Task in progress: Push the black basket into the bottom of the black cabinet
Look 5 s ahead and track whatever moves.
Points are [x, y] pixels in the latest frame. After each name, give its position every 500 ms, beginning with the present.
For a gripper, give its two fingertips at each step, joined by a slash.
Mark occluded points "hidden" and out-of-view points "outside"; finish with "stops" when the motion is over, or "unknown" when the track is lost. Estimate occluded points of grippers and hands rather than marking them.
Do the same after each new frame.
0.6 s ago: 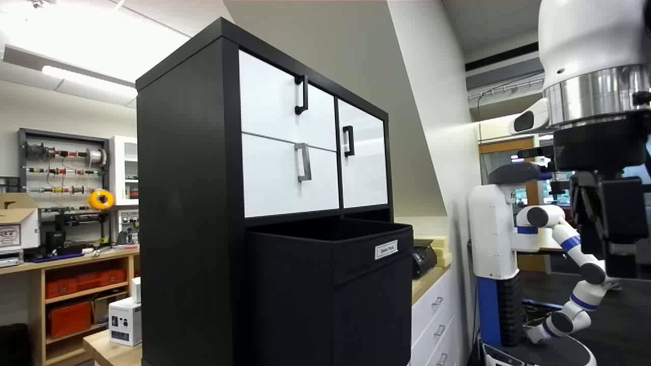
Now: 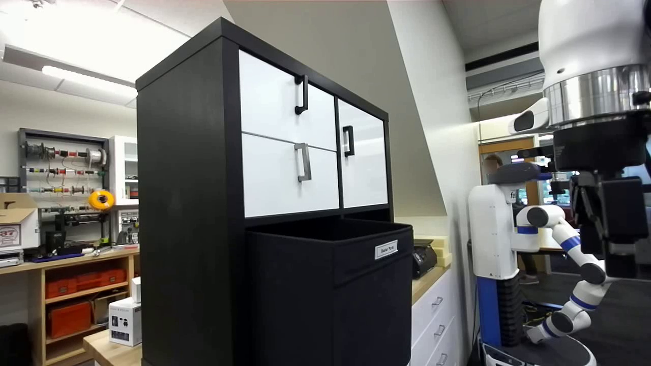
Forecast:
black fabric basket: [325, 300] [325, 300] [325, 300] [325, 300] [325, 300] [325, 300] [325, 300] [325, 300] [321, 299] [309, 297] [296, 296]
black robot gripper: [622, 277]/[593, 257] [600, 276]/[575, 256] [578, 276]/[557, 255] [552, 276]/[536, 255] [472, 280]/[473, 261] [428, 292]/[437, 274] [408, 303]/[420, 284] [400, 291]/[411, 277] [382, 284]/[393, 273] [362, 279]/[373, 268] [340, 281]/[351, 270]

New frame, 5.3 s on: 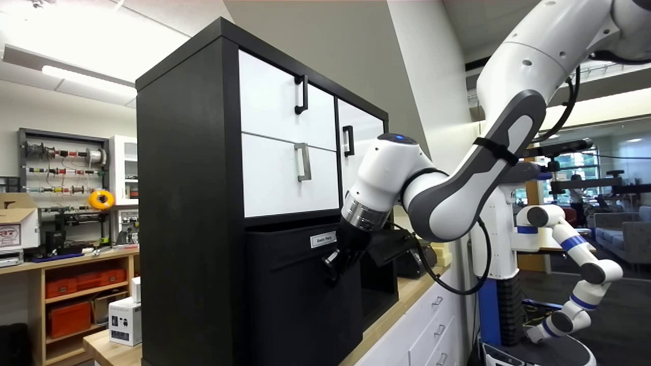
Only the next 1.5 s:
black robot gripper: [330, 286]/[341, 274] [323, 290]/[335, 280] [336, 325]/[351, 314] [371, 304]/[386, 297]

